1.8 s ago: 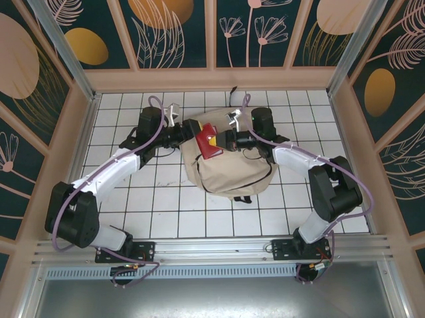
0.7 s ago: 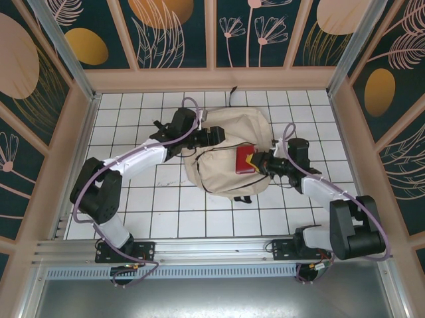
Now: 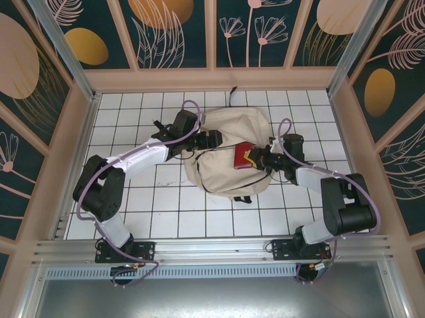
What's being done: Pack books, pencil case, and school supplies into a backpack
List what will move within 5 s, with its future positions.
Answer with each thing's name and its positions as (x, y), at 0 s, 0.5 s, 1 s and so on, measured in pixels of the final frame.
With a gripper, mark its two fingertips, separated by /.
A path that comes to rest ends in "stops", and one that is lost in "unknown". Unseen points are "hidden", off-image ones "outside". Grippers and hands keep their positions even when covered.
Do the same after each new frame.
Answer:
red notebook: (244, 156) (243, 152) (232, 148) (234, 152) (234, 154) (233, 150) (231, 147) (224, 144) (224, 144) (219, 144) (217, 142)
robot's left gripper: (200, 138)/(217, 136) (200, 138)/(216, 136) (200, 135)/(215, 136) (198, 132)/(213, 135) (203, 138)/(214, 140) (203, 142)/(213, 144) (203, 143)/(211, 145) (203, 144)/(210, 145) (199, 147)/(205, 148) (199, 163)/(202, 163) (199, 163)/(202, 163)
robot's right gripper: (245, 157)/(246, 158) (245, 153)/(246, 154) (234, 145)/(235, 147) (237, 146)/(242, 153) (237, 159)/(240, 162) (236, 151)/(237, 153) (235, 146)/(235, 147) (226, 143)/(227, 145) (226, 145)/(227, 146) (221, 147)/(221, 148) (217, 144)/(217, 144)

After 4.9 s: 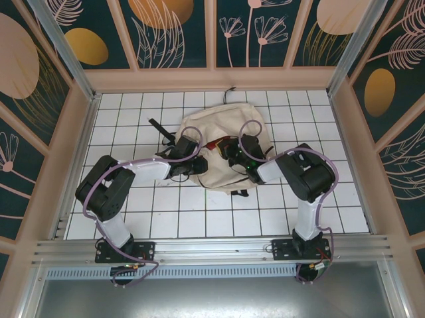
robot's left gripper: (199, 163)/(202, 163) (200, 164)/(203, 164) (200, 164)/(203, 164) (201, 164)/(204, 164) (200, 164)/(204, 163) (184, 149)/(190, 147) (170, 154)/(181, 148) (173, 152)/(184, 147) (181, 151)/(192, 144) (157, 162)/(167, 152) (155, 163)/(165, 153)
robot's right gripper: (218, 144)/(218, 144) (217, 141)/(218, 145) (225, 148)/(225, 148) (224, 141)/(224, 141) (226, 144)/(228, 151) (231, 143)/(233, 146) (215, 129)/(220, 131) (219, 138)/(225, 139) (218, 135)/(226, 136) (194, 147)/(202, 140) (191, 154)/(197, 143)

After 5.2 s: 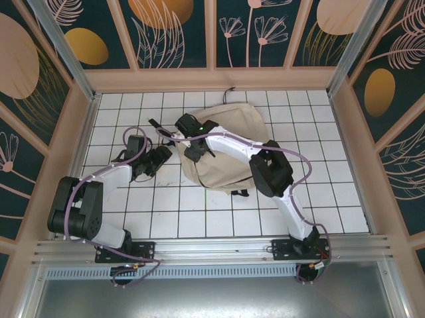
robot's left gripper: (155, 163)/(165, 153) (155, 163)/(165, 153) (155, 163)/(165, 153) (159, 160)/(168, 151) (180, 150)/(188, 145) (185, 147)/(193, 143) (191, 145)/(191, 145) (189, 143)/(190, 143) stops
robot's right gripper: (194, 155)/(200, 144) (197, 150)/(200, 144) (195, 142)/(195, 142) (199, 138)/(199, 138) (206, 139)/(206, 139) (206, 135)/(206, 135) (201, 138)/(206, 136) (199, 141)/(205, 139) (200, 142)/(206, 140) (204, 140)/(205, 140) (213, 131)/(214, 131)

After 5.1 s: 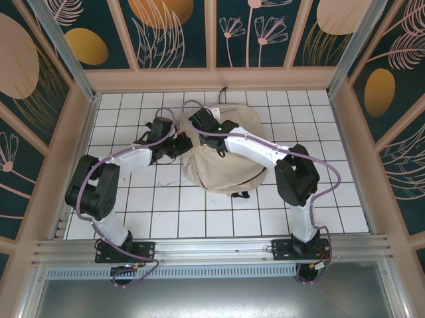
beige backpack: (224, 148) (224, 148) (226, 148) (238, 145) (241, 144) (235, 147) stops
robot's left gripper: (187, 142)/(187, 142) (187, 142)/(187, 142) (186, 142)/(186, 142) (177, 148)/(177, 148) (184, 142)/(191, 139) (205, 135)/(214, 136) (206, 130)/(215, 137) (214, 133)/(219, 139) (214, 138)/(215, 139) stops
robot's right gripper: (214, 131)/(214, 131) (223, 134)/(223, 134) (230, 131)/(230, 131) (245, 124)/(245, 124) (225, 129)/(225, 129) (232, 132)/(232, 132) (235, 131)/(235, 131) (236, 132)/(236, 132) (249, 128)/(249, 128) (242, 129)/(250, 131) (236, 127)/(245, 131)

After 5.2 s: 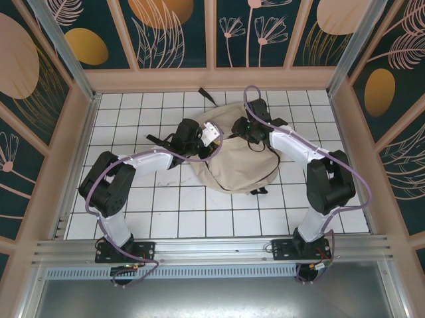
beige backpack: (234, 147) (234, 147) (234, 147) (234, 147) (231, 147) (229, 146) stops
robot's left gripper: (214, 140)/(215, 140) (214, 139)/(214, 140) (213, 139)/(214, 139) (213, 139)/(213, 139) (212, 139)/(212, 139) (207, 134)/(207, 134) (189, 117)/(204, 128) (121, 119)/(148, 113) (92, 157)/(114, 144) (100, 152)/(123, 143) (105, 149)/(129, 142)
robot's right gripper: (236, 129)/(244, 132) (238, 133)/(238, 133) (244, 130)/(244, 130) (260, 124)/(260, 124) (270, 123)/(270, 123) (270, 129)/(270, 129) (258, 123)/(270, 127) (302, 109)/(327, 121) (304, 141)/(328, 150) (291, 143)/(315, 147) (290, 144)/(314, 148)

